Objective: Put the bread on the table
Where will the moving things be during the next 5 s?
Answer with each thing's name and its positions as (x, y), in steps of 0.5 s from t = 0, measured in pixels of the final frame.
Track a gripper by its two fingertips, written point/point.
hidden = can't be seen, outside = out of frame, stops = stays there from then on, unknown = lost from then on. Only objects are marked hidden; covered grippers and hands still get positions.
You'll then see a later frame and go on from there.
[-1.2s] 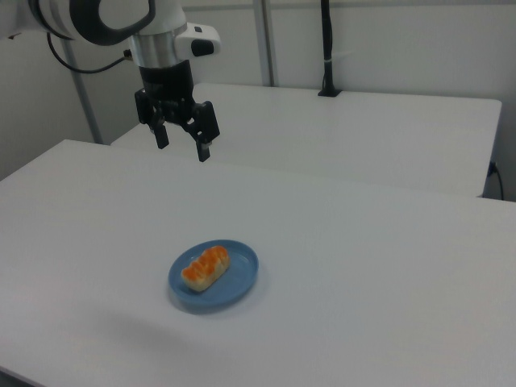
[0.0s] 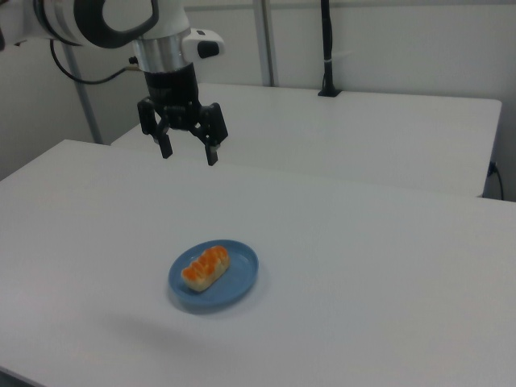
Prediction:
bread roll with orange top: (206, 268) (206, 268) (206, 268) (205, 267) (205, 264) (188, 251) (127, 211) (123, 219) (125, 232) stops
gripper: (212, 163)/(170, 157) (231, 198)/(190, 194) (219, 242)/(188, 231) (221, 267)/(193, 254) (219, 276)/(202, 268) (190, 243)/(182, 239) (128, 208)/(120, 206) (123, 231)/(114, 228) (134, 229)/(109, 221) (147, 192)/(121, 183) (179, 157)/(151, 147)

